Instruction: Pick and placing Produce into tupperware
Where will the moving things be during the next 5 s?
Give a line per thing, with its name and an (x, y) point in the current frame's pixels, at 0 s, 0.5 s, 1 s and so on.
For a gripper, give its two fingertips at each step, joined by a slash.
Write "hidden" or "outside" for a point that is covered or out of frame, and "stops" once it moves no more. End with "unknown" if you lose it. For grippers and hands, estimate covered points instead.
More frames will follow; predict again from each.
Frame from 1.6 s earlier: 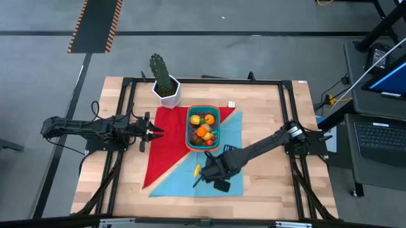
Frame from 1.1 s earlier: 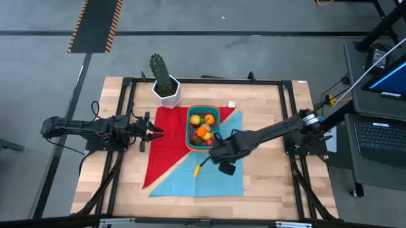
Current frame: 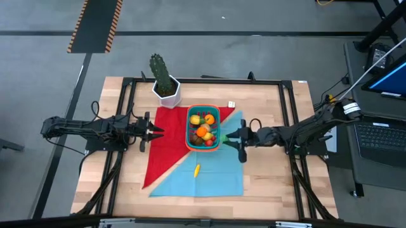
green toy cucumber: (225, 139) (217, 131) (210, 122) (205, 124) (201, 133) (199, 140) (199, 143) stops
robot's left gripper: (164, 132)/(164, 135) (164, 132)/(164, 135) (164, 131)/(164, 135) (164, 131)/(164, 135) (164, 131)/(164, 135) (164, 131)/(164, 135) (164, 131)/(164, 135) (164, 131)/(164, 135) (162, 140)/(161, 144) (164, 147)/(163, 151) (179, 158)/(178, 162)
robot's right gripper: (223, 142)/(223, 138) (224, 141)/(224, 137) (212, 130)/(213, 126) (203, 126)/(203, 122) (202, 136)/(201, 132) (201, 144)/(200, 140) (202, 146)/(200, 136) (208, 137)/(209, 126) (219, 148)/(219, 137) (224, 150)/(223, 138) (224, 150)/(223, 138)

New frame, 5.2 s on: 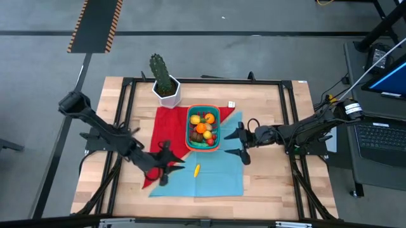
robot's left gripper: (185, 162)/(184, 167) (191, 167)/(192, 170) (195, 161)/(197, 164) (194, 166)/(197, 169) (198, 173)/(200, 176) (197, 171)/(200, 174) (196, 170)/(198, 173) (194, 171)/(197, 174) (195, 172)/(198, 174) stops

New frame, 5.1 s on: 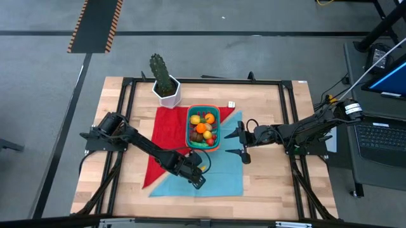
yellow toy banana: (200, 170) (202, 168) (198, 158) (194, 154) (193, 149) (194, 147) (195, 147) (195, 146) (197, 143) (203, 129) (209, 121)
robot's left gripper: (198, 173)/(198, 173) (201, 171)/(201, 171) (196, 159)/(196, 159) (192, 156)/(192, 156) (192, 151)/(192, 151) (193, 148)/(193, 148) (193, 149)/(193, 149) (193, 150)/(193, 150) (193, 148)/(193, 150) (184, 142)/(184, 145) (180, 135)/(181, 139)
robot's right gripper: (225, 151)/(224, 139) (225, 151)/(224, 139) (224, 151)/(223, 139) (222, 151)/(221, 140) (215, 149)/(213, 137) (197, 154)/(196, 141) (193, 155)/(191, 142) (192, 149)/(192, 147) (193, 145)/(193, 145) (199, 136)/(199, 136) (206, 119)/(206, 119)

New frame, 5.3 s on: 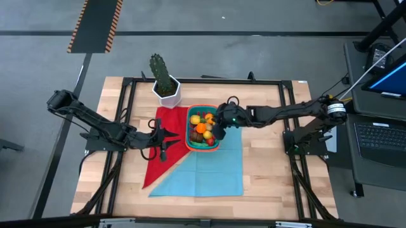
yellow toy banana: (211, 122) (209, 120) (208, 122) (208, 124) (210, 129) (213, 133) stops
robot's left gripper: (180, 135)/(181, 140) (179, 137)/(180, 140) (179, 137)/(179, 140) (179, 138)/(179, 139) (179, 140)/(179, 140) (170, 149)/(169, 151) (163, 136)/(163, 140) (164, 136)/(163, 141) (164, 142)/(162, 146) (163, 143)/(162, 146) (165, 133)/(165, 135)
robot's right gripper: (212, 120)/(212, 120) (207, 123)/(207, 123) (209, 126)/(209, 126) (209, 128)/(210, 126) (208, 127)/(209, 124) (214, 138)/(215, 134) (235, 140)/(235, 135) (251, 137)/(250, 133) stops

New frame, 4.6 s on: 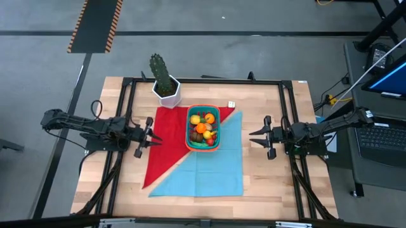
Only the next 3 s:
robot's left gripper: (164, 142)/(163, 145) (165, 132)/(165, 134) stops
robot's right gripper: (250, 139)/(249, 135) (249, 140)/(249, 135) (249, 140)/(249, 135) (256, 131)/(256, 126) (255, 122)/(256, 118) stops

